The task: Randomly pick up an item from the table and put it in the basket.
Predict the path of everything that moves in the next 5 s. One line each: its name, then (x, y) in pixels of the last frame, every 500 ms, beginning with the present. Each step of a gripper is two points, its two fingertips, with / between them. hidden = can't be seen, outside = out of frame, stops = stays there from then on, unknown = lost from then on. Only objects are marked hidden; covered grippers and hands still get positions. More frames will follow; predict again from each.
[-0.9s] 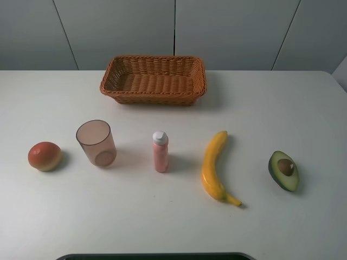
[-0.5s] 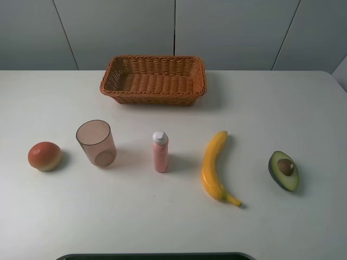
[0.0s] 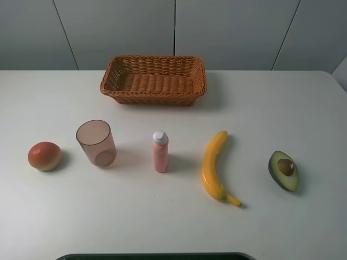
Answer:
halved avocado with pit: (284, 171) (284, 171) (284, 171) (284, 171) (284, 171) (284, 171) (284, 171) (283, 164) (281, 151) (249, 101) (191, 30)
black robot gripper: outside outside outside outside (287, 146)/(332, 143) (277, 160)/(320, 155) (265, 178)/(304, 171) (264, 172)/(300, 167) (266, 156)/(296, 152) (236, 105)/(262, 101) (179, 34)/(203, 28)

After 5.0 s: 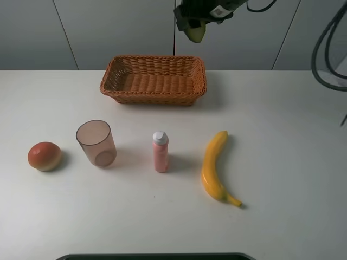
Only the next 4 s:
halved avocado with pit: (192, 26) (174, 79) (172, 83) stops
black robot gripper: (180, 29)/(204, 24) (164, 83)/(184, 77) (160, 85)/(186, 77) (182, 53)/(216, 42) outside outside outside outside outside

